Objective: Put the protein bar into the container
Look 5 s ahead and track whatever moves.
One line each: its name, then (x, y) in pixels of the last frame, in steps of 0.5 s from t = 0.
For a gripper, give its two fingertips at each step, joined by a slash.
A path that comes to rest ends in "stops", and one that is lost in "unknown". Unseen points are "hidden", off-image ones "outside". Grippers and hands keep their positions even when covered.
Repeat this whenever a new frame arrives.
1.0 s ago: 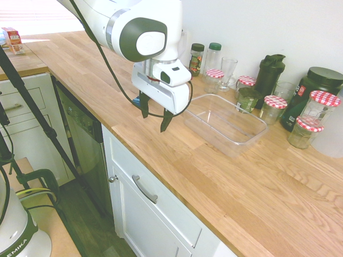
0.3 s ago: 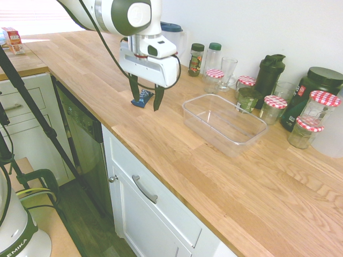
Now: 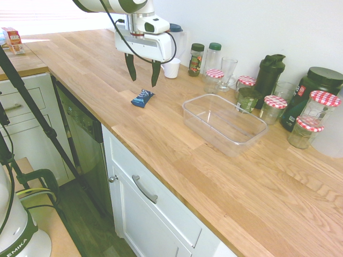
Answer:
blue protein bar: (143, 99) (143, 99) (143, 99) (143, 99) (143, 99) (143, 99) (143, 99) (146, 92) (149, 85) (175, 75) (195, 89)
gripper: (154, 86)/(136, 80) (154, 85)/(137, 81) (154, 94)/(137, 90) (156, 97)/(140, 92) (156, 97)/(140, 93) (157, 98)/(141, 93) (153, 97)/(142, 94) (151, 97)/(145, 95) (156, 83)/(152, 82) (184, 72)/(180, 70) (212, 86)/(206, 83)

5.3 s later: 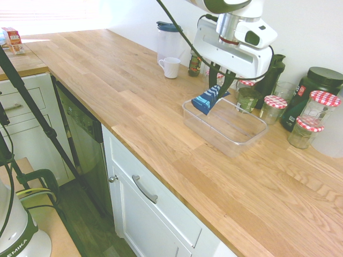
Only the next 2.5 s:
blue protein bar: (209, 99) (216, 110) (218, 115) (220, 118) (223, 120) (226, 120)
gripper: (219, 96)/(214, 92) (225, 105)/(219, 102) (227, 113)/(222, 110) (226, 118)/(222, 115) (232, 117)/(228, 114) (233, 118)/(229, 115)

